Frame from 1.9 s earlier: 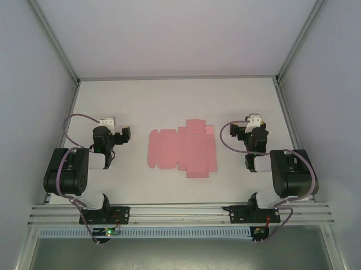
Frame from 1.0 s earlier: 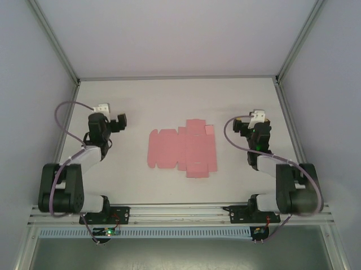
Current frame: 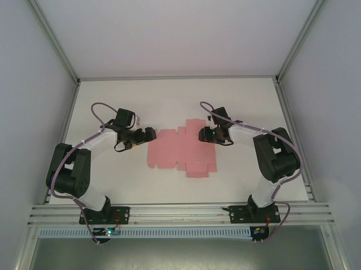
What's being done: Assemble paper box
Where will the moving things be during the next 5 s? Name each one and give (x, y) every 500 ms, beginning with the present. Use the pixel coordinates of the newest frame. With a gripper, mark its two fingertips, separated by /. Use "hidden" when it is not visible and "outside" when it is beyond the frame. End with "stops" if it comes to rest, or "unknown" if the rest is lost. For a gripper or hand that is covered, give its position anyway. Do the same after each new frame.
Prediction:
pink paper box: (184, 148) (183, 142) (187, 137) (185, 137) (188, 126) (191, 116) (193, 107) (192, 104) (194, 107) (188, 131) (184, 156)
robot's left gripper: (139, 141)/(155, 136) (147, 145)/(161, 139) (160, 141)/(171, 134) (163, 129)/(171, 124) (165, 125)/(165, 125) (168, 110)/(169, 111) (165, 106)/(165, 106) (160, 104)/(160, 104) (148, 104)/(158, 106) (105, 121)/(125, 113) (102, 123)/(123, 115)
robot's right gripper: (201, 136)/(209, 138) (203, 132)/(209, 134) (202, 132)/(208, 133) (203, 131)/(208, 132) (203, 131)/(210, 132) (217, 110)/(229, 111) (219, 110)/(225, 108) (220, 113)/(221, 112) (220, 116)/(220, 116) (207, 134)/(207, 134) (203, 136)/(203, 136)

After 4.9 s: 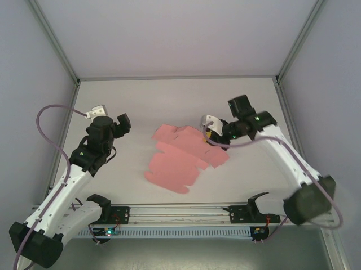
pink paper box: (184, 156) (184, 156) (184, 156) (184, 156) (184, 157) (184, 155) (183, 152) (183, 150) (182, 147) (181, 145) (181, 143)
robot's left gripper: (101, 123)/(122, 115) (121, 125)/(141, 121) (146, 126)/(163, 127) (149, 127)/(165, 129) (154, 126)/(169, 128) (155, 122)/(172, 127) (150, 119)/(169, 122) (138, 125)/(154, 126) (153, 132)/(162, 132) (159, 129)/(162, 129) (160, 128)/(161, 128)
robot's right gripper: (204, 140)/(204, 139) (191, 134)/(191, 133) (190, 133)/(190, 131) (189, 132)/(189, 131) (189, 134)/(189, 134) (191, 136)/(191, 136) (190, 131)/(190, 131) (197, 128)/(197, 128) (197, 127)/(197, 127) stops

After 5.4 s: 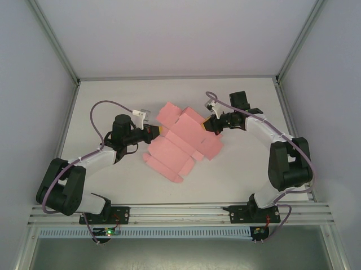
pink paper box: (182, 142) (180, 141) (180, 142) (180, 143) (180, 144) (182, 146) (183, 146) (183, 146) (183, 146) (184, 147) (186, 148)
robot's left gripper: (162, 127)/(162, 127) (173, 127)/(173, 127) (182, 133)/(183, 134) (164, 126)/(179, 133) (133, 132)/(151, 130) (153, 132)/(169, 131) (153, 133)/(169, 132) (139, 128)/(157, 126) (121, 126)/(139, 119) (146, 118)/(161, 117) (152, 128)/(166, 130)
robot's right gripper: (202, 124)/(202, 124) (198, 124)/(198, 124) (192, 127)/(192, 127) (194, 124)/(195, 124) (194, 125)/(194, 125) (194, 127)/(194, 127) (192, 128)/(192, 127) stops

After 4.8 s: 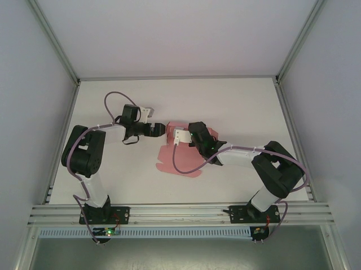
robot's left gripper: (152, 127)/(166, 128) (156, 130)/(168, 133) (161, 132)/(171, 137) (161, 133)/(171, 138) (164, 132)/(174, 137) (164, 132)/(173, 136) (172, 131)/(175, 132) (174, 128)/(175, 129) stops

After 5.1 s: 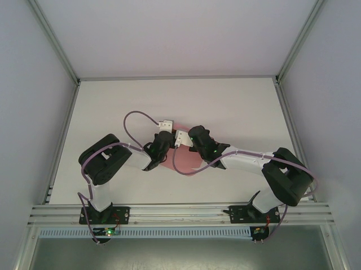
pink paper box: (184, 146) (184, 146) (184, 146) (180, 140) (181, 140) (182, 141) (184, 143) (185, 143) (186, 139) (188, 137) (190, 135)
robot's left gripper: (171, 129)/(174, 129) (173, 127)/(174, 127) (174, 127)/(175, 127) (168, 123)/(169, 123) (168, 120)/(169, 121) (171, 123)/(172, 123) (173, 124)/(174, 124) (175, 124)/(175, 124) (174, 123)/(175, 124) (177, 119)/(178, 119) (177, 113)/(178, 113)
robot's right gripper: (192, 132)/(192, 132) (193, 131)/(193, 130) (192, 130)/(193, 128) (192, 130)/(205, 110) (201, 123)/(218, 105) (200, 122)/(216, 106) (203, 124)/(220, 109) (198, 127)/(212, 111) (194, 117)/(212, 104) (199, 124)/(217, 111) (213, 133)/(234, 124)

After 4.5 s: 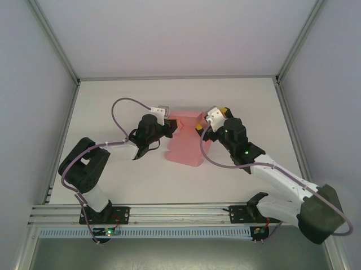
robot's right gripper: (199, 123)/(217, 110) (213, 133)/(233, 124) (219, 132)/(239, 126) (217, 127)/(237, 120) (210, 126)/(229, 118) (208, 122)/(228, 117) (209, 120)/(230, 117) (208, 121)/(229, 116) (222, 124)/(244, 116) (221, 123)/(235, 118) (211, 127)/(219, 120)

